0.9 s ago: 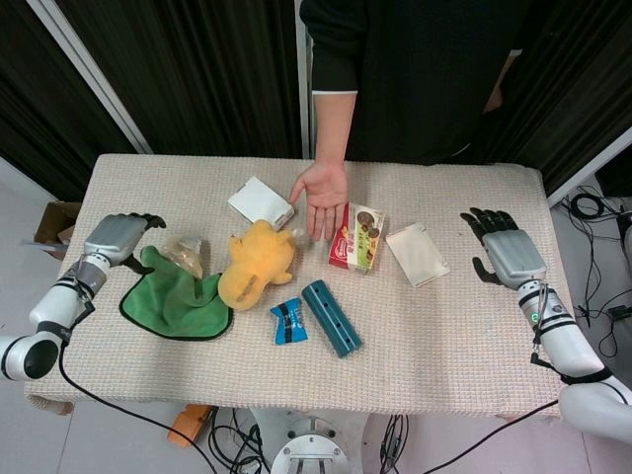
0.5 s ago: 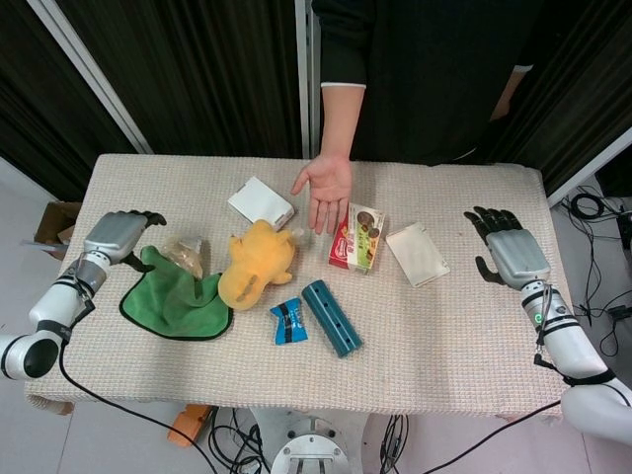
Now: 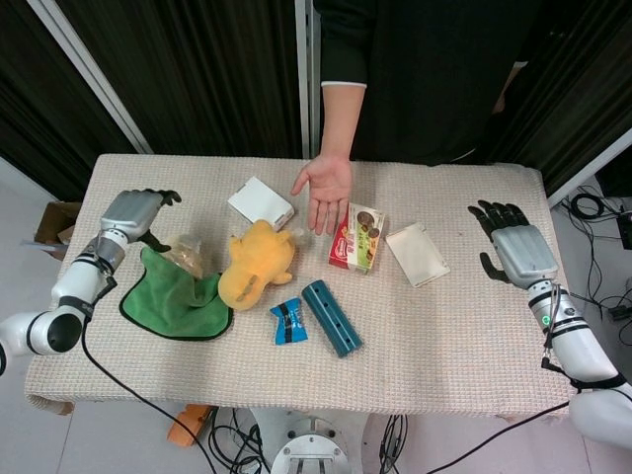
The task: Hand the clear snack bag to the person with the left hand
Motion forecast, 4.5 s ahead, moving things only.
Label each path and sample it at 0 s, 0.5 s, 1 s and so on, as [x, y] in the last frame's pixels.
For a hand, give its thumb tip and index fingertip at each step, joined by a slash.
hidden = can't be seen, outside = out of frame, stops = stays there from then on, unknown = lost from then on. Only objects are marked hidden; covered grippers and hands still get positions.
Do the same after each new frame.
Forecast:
clear snack bag: [183, 256] [182, 256] [181, 258] [177, 260] [181, 255] [187, 210] [230, 192] [294, 199] [300, 195] [298, 195]
left robot hand: [170, 248]/[181, 200] [185, 251]/[182, 206] [181, 263]/[177, 221] [167, 267]/[170, 237] [171, 258]/[175, 232] [177, 218]/[179, 189] [216, 202]/[220, 172] [276, 209]/[285, 180] [277, 204]/[295, 151] [201, 240]/[218, 169]
right robot hand: [483, 254]/[469, 207] [494, 254]/[481, 205] [499, 253]/[486, 205] [499, 254]/[487, 208] [503, 256]/[490, 208] [504, 256]/[492, 208] [507, 257]/[495, 209] [515, 257]/[504, 210] [523, 257]/[513, 209] [557, 275]/[554, 223]
person's outstretched hand: [292, 194]/[311, 229] [288, 193]/[306, 229] [286, 193]/[304, 229] [284, 193]/[302, 228] [283, 193]/[300, 228] [277, 193]/[293, 229] [274, 188]/[286, 229] stops

